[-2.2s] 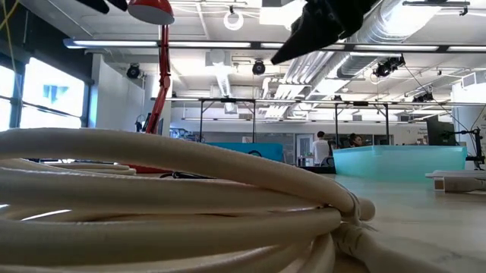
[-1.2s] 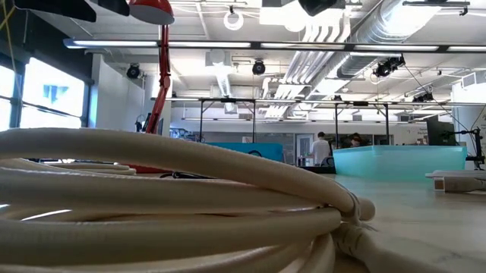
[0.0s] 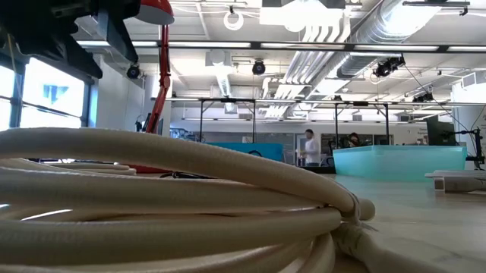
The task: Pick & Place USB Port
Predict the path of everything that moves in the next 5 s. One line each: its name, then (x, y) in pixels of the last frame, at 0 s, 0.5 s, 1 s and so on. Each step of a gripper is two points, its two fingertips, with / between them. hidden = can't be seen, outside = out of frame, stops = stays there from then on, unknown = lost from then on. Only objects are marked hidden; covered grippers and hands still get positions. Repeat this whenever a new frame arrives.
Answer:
robot's left gripper: (137, 59)/(106, 72) (199, 57)/(176, 62) (236, 68)/(209, 72) (237, 94)/(203, 100) (236, 97)/(202, 104) (238, 100)/(205, 106) (237, 102)/(205, 106) (241, 106)/(210, 112) (238, 110)/(207, 115) (237, 109)/(206, 114) (232, 106)/(197, 111)
robot's right gripper: outside outside outside outside outside outside (406, 40)/(401, 52) (450, 75)/(455, 83) outside (482, 152)/(479, 146) (480, 153)/(477, 148)

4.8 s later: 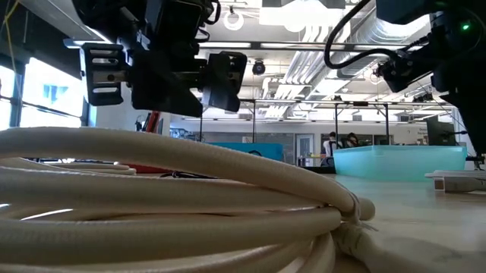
white coiled USB cable: (477, 180) (478, 180) (472, 172) (412, 110) (352, 47) (312, 8) (285, 2) (277, 2) (277, 0) (276, 5) (260, 24)
robot's left gripper: (232, 107)/(198, 111) (228, 104)/(190, 108) (225, 103)/(186, 107) (225, 91)/(185, 89) outside outside outside outside outside outside (245, 5)/(245, 6)
robot's right gripper: (484, 152)/(481, 147) outside outside (470, 191)/(470, 189) (347, 63)/(346, 64) outside outside outside outside outside (323, 49)/(324, 44)

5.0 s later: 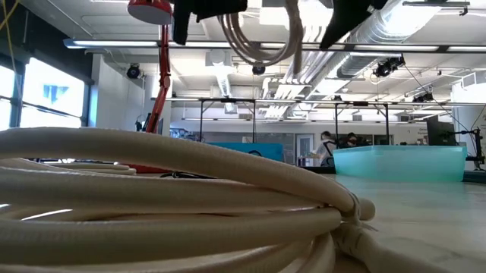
white coiled USB cable: (260, 24) (242, 71) (240, 118) (242, 133) (242, 135) (240, 130) (238, 125) (234, 132) (222, 147) stops
robot's left gripper: (245, 5)/(245, 6) (235, 50)/(235, 51) (233, 105)/(233, 106) (236, 132)/(235, 134) (234, 126)/(232, 129) (235, 109)/(233, 112) (237, 104)/(233, 113) (238, 69)/(234, 76) (232, 68)/(225, 69) (212, 94)/(199, 81) (189, 143)/(184, 130)
robot's right gripper: (323, 49)/(324, 44) (335, 56)/(338, 52) (333, 56)/(336, 52) (332, 56)/(336, 52) (344, 90)/(345, 82) (343, 91)/(345, 83) (342, 92)/(343, 86) stops

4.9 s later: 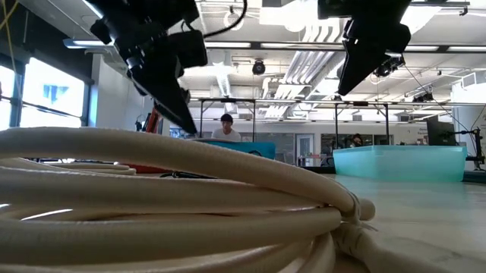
black bundled USB cable: (214, 169) (214, 169) (216, 169) (222, 169) (227, 168) (269, 110) (293, 63) (332, 64) (341, 70) (331, 57) (308, 22)
robot's left gripper: (192, 133)/(186, 121) (191, 169)/(188, 155) (197, 199)/(192, 190) (197, 204)/(193, 204) (208, 193)/(208, 193) (260, 113)/(260, 113) (286, 69)/(286, 69) (329, 64)/(329, 64) (330, 92)/(330, 92) (326, 58)/(326, 58) (305, 21)/(304, 21)
robot's right gripper: (341, 94)/(340, 88) (347, 96)/(344, 92) (353, 91)/(347, 88) (356, 88)/(350, 84) (365, 82)/(356, 79) (370, 62)/(364, 61) outside outside outside outside outside

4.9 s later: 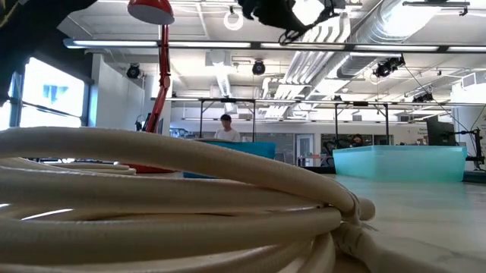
black bundled USB cable: (309, 24) (306, 17) (305, 17) (304, 16) (303, 16) (302, 21) (332, 34) (367, 85) hidden hidden hidden
robot's left gripper: (303, 30)/(303, 30) (297, 25)/(296, 25) (296, 20)/(295, 19) (296, 19)/(295, 19) (295, 21)/(294, 21) (295, 23)/(291, 23) (293, 21)/(280, 22) (261, 7)/(245, 2) (232, 27)/(220, 22) (224, 23)/(211, 20) outside
robot's right gripper: outside outside outside/(327, 2) outside/(322, 4) (318, 9)/(318, 10) (318, 12)/(318, 13) (330, 28)/(330, 28) (375, 74)/(376, 74) (390, 126)/(391, 125) (378, 125)/(386, 117) (339, 86)/(342, 94)

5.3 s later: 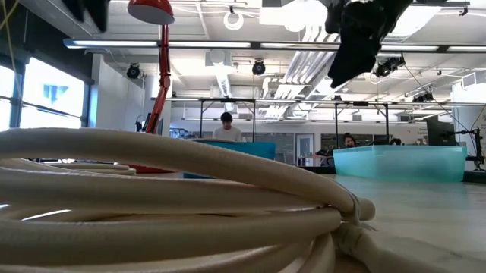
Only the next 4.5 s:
white coiled USB cable: (88, 169) (88, 169) (88, 169) (88, 169) (88, 168) (92, 158) (97, 146) (144, 101) (208, 76) hidden
robot's left gripper: (105, 33)/(85, 24) (61, 105)/(41, 103) (102, 132)/(98, 131) (95, 157)/(86, 155) (100, 177)/(87, 179) (91, 186)/(88, 186) (108, 165)/(107, 165) (155, 101)/(155, 101) (218, 66)/(217, 67) (235, 130)/(234, 130)
robot's right gripper: (329, 78)/(331, 88) (320, 57)/(319, 68) (324, 48)/(322, 60) (329, 43)/(324, 56) (329, 43)/(324, 56) (330, 44)/(325, 57) (334, 39)/(328, 54) (330, 41)/(326, 54) stops

